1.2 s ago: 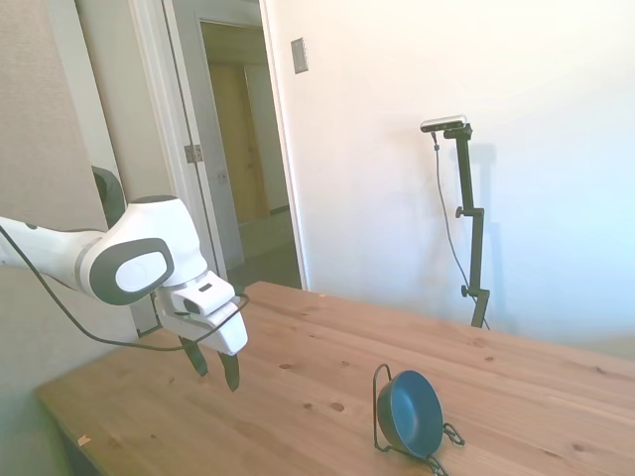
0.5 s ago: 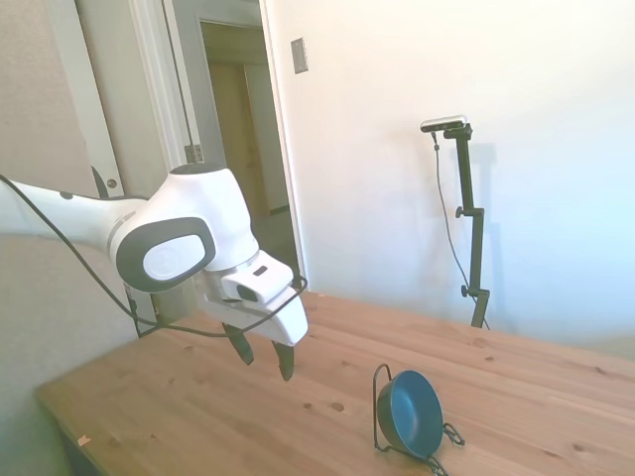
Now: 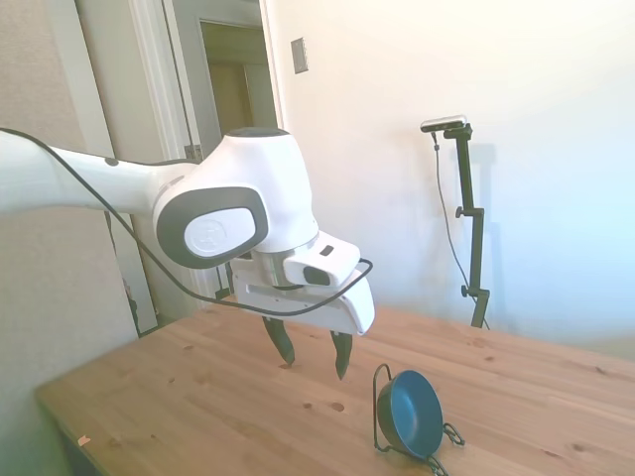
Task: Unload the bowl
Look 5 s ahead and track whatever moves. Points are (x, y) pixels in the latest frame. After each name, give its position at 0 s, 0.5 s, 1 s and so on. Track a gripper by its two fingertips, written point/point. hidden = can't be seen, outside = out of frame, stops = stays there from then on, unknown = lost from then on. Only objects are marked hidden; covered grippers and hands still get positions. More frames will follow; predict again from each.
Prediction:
blue bowl: (410, 415) (410, 415) (410, 415) (410, 415) (410, 415) (410, 415) (410, 415) (413, 413) (418, 408) (429, 390) (448, 350)
gripper: (342, 373)/(295, 361) (367, 380)/(317, 368) (409, 395)/(352, 386) (418, 410)/(361, 401) (428, 413)/(372, 409) (428, 418)/(374, 415) (417, 421)/(374, 417) (409, 421)/(392, 419) (400, 418)/(398, 418) (407, 401)/(407, 400) (410, 347)/(410, 347)

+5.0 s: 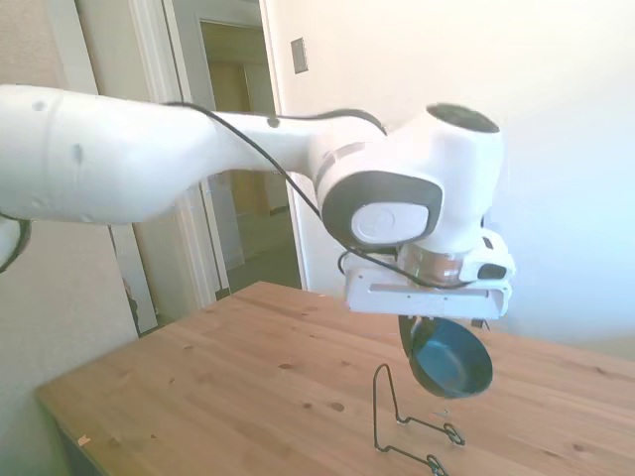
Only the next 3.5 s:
blue bowl: (450, 358) (407, 330) (334, 387) (295, 441) (302, 453) (309, 456) stops
gripper: (412, 357)/(412, 357) (362, 312)/(362, 312) (299, 376)/(299, 376) (253, 445)/(253, 445) (267, 456)/(267, 456) (273, 457)/(271, 457) (284, 448)/(259, 446) (274, 432)/(235, 418)

